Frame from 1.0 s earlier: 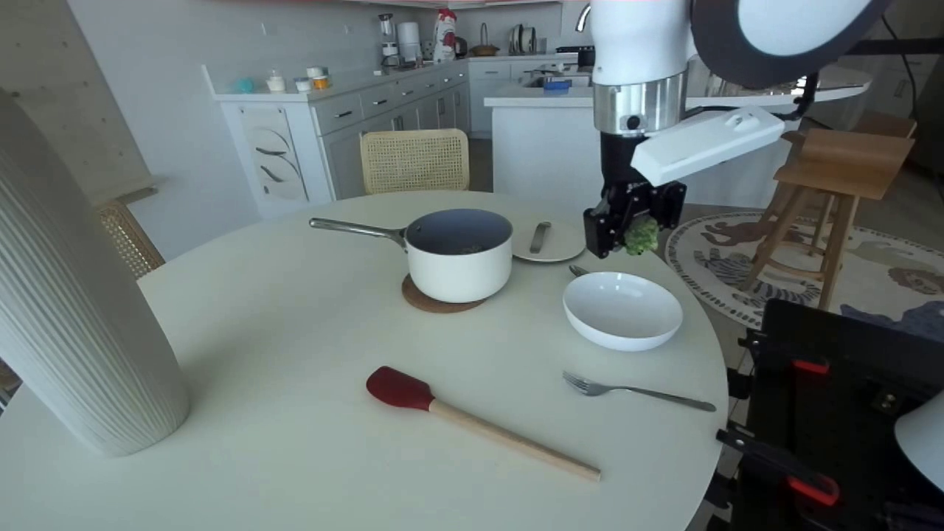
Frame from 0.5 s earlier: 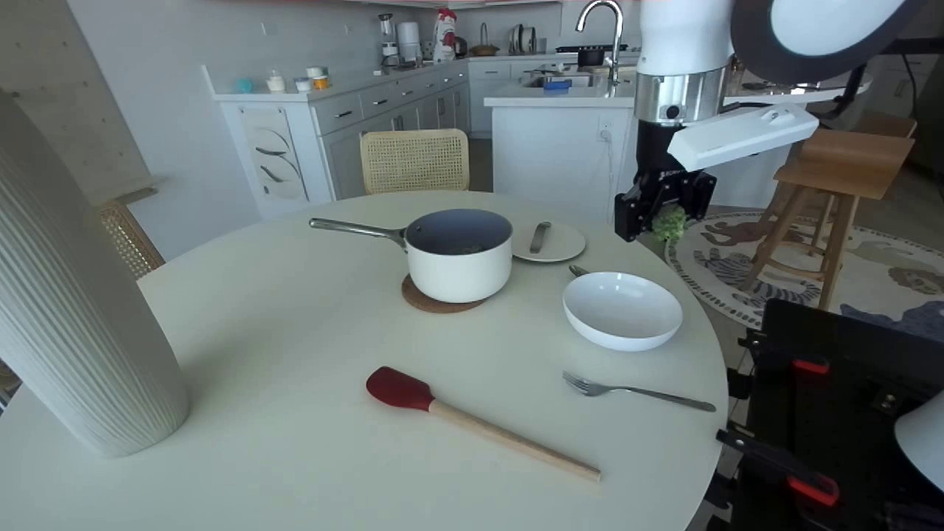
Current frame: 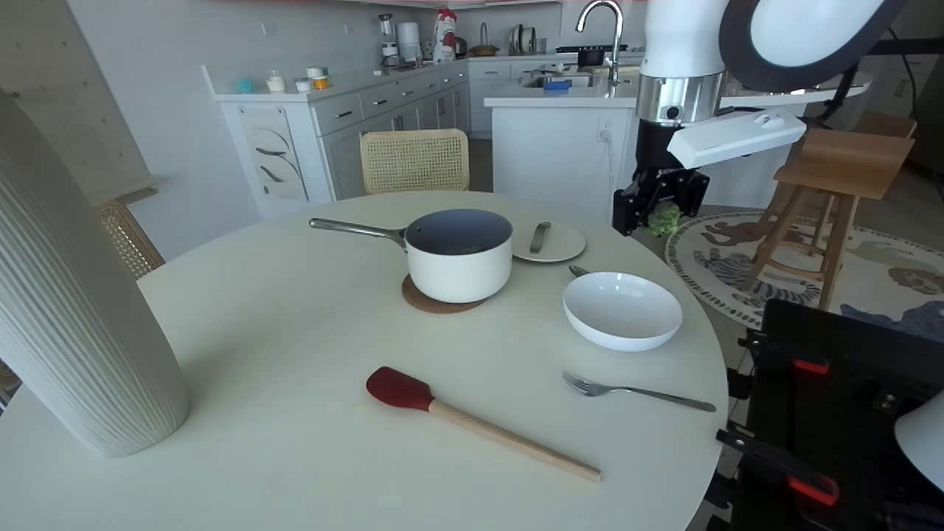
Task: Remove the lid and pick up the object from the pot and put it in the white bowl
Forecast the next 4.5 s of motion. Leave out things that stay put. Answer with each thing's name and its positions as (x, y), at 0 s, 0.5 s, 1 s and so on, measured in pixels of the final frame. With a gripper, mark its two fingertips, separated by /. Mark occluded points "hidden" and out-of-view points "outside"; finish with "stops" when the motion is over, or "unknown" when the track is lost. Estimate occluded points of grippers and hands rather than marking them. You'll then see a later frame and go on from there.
green broccoli floret: (664, 218) (659, 241) (655, 264) (648, 272) (639, 303) (625, 312) (609, 311) stops
gripper: (651, 242)/(651, 242) (647, 270)/(647, 270) (646, 291)/(646, 291) (642, 292)/(639, 293) (655, 284)/(626, 296) (664, 274)/(616, 294) (657, 268)/(610, 287) (652, 253)/(604, 271) (652, 232)/(604, 248) (644, 211)/(595, 224)

